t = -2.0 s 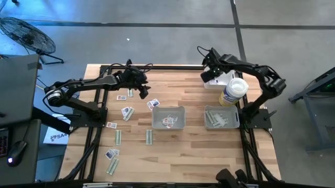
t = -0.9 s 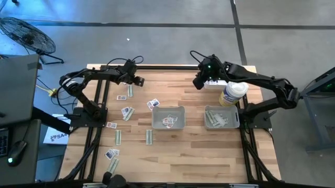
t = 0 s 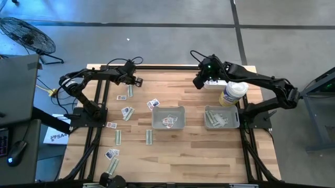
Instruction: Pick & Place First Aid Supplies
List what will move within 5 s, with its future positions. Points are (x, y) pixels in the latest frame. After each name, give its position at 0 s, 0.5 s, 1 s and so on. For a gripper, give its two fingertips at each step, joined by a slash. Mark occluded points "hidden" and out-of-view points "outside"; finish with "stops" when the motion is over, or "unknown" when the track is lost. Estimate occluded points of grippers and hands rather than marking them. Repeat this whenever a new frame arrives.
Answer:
red and white packet: hidden hidden hidden (142, 85) hidden hidden hidden hidden (153, 80) (161, 80) hidden
robot's left gripper: (133, 81)/(134, 81) (139, 80)/(139, 80) (134, 81)/(138, 82) (136, 83)/(139, 84) (137, 84)/(140, 84) (138, 86)/(141, 86) (139, 86)/(139, 86) (143, 81)/(143, 81) (152, 74)/(152, 74) (159, 77)/(159, 77) (165, 96)/(165, 96)
robot's right gripper: (196, 75)/(198, 73) (196, 74)/(198, 73) (196, 74)/(198, 73) (196, 74)/(198, 73) (195, 73)/(197, 72) (195, 73)/(197, 72) (194, 75)/(196, 73) (195, 75)/(196, 73) (184, 78)/(185, 75) (176, 78)/(176, 75) (183, 79)/(184, 76)

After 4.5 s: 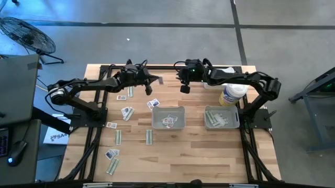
red and white packet: (161, 80) hidden hidden (165, 110) stops
blue and white packet: (155, 103) hidden hidden hidden (155, 103) (155, 103) (155, 102) (154, 100) (154, 98) stops
red and white packet: (151, 105) hidden hidden hidden (151, 105) (151, 105) (150, 105) (149, 103) (148, 100) (147, 100) hidden
robot's left gripper: (159, 77)/(159, 77) (165, 96)/(165, 96) (167, 110)/(167, 110) (164, 103)/(164, 107) (151, 98)/(152, 101) (150, 99)/(150, 102) (151, 100)/(151, 103) (142, 95)/(143, 98) (150, 92)/(151, 95) (150, 92)/(151, 95) (147, 91)/(149, 93)
robot's right gripper: (176, 78)/(176, 75) (183, 79)/(184, 76) (182, 96)/(183, 93) (181, 98)/(182, 95) (180, 97)/(181, 95) (179, 97)/(180, 94) (178, 95)/(179, 93) stops

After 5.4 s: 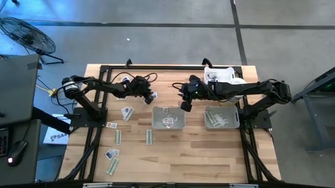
blue and white packet: (153, 96) (154, 93) (154, 91) (155, 89) (164, 88) (166, 88) (167, 88) hidden hidden hidden (210, 80)
robot's left gripper: (151, 90)/(153, 92) (151, 91)/(153, 93) (151, 90)/(151, 90) (153, 87)/(153, 87) (162, 85)/(162, 85) (164, 85)/(164, 85) (165, 86)/(165, 86) (157, 81)/(160, 86) (152, 74)/(155, 79) (145, 77)/(149, 81) (133, 75)/(137, 77)
robot's right gripper: (178, 94)/(179, 91) (178, 94)/(179, 91) (178, 95)/(179, 92) (177, 96)/(178, 93) (171, 90)/(173, 88) (167, 89)/(169, 85) (167, 87)/(167, 87) (180, 83)/(180, 83) (213, 72)/(213, 72) (209, 75)/(210, 75) (209, 71)/(212, 69)

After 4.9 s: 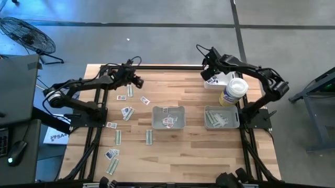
robot's left gripper: (135, 75)/(139, 77) (130, 77)/(134, 79) (127, 78)/(132, 79) (127, 78)/(131, 80) (127, 78)/(130, 79) (128, 79)/(128, 79) (137, 80)/(137, 80) (149, 82)/(149, 82) (160, 83)/(160, 83) (162, 85)/(162, 85) (162, 85)/(162, 85)
robot's right gripper: (210, 72)/(213, 70) (204, 72)/(207, 69) (203, 72)/(206, 70) (202, 72)/(206, 70) (202, 72)/(205, 70) (202, 72)/(205, 70) (202, 72)/(205, 70) (195, 62)/(199, 60) (173, 81)/(173, 77) (165, 90)/(165, 83) (164, 89)/(164, 87)

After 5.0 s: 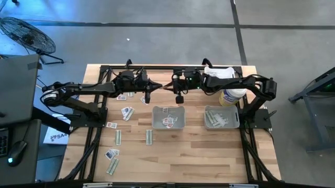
red and white packet: (145, 100) (145, 100) (145, 100) (145, 100) (145, 100) (145, 100) (145, 100) (145, 100) (147, 99) (154, 100) (161, 104)
blue and white packet: (164, 87) hidden hidden hidden hidden (214, 81) hidden hidden hidden hidden hidden
robot's left gripper: (162, 85)/(162, 85) (156, 81)/(158, 84) (149, 87)/(151, 91) (148, 88)/(150, 93) (147, 92)/(149, 96) (144, 92)/(146, 96) (142, 94)/(144, 97) (142, 98)/(143, 99) (143, 96)/(143, 97) (156, 93)/(156, 93) (165, 102)/(165, 102)
robot's right gripper: (164, 89)/(164, 87) (170, 83)/(170, 83) (209, 69)/(209, 69) (212, 75)/(212, 75) (209, 71)/(213, 69) (201, 72)/(204, 70) (198, 73)/(201, 71) stops

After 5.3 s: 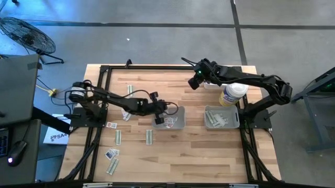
robot's left gripper: (165, 106)/(165, 106) (168, 109)/(168, 110) (170, 109)/(170, 113) (170, 114)/(169, 118) (168, 114)/(168, 119) (167, 113)/(167, 117) (170, 111)/(170, 115) (151, 107)/(152, 111) (133, 106)/(135, 109) (130, 107)/(133, 110) (130, 107)/(132, 109)

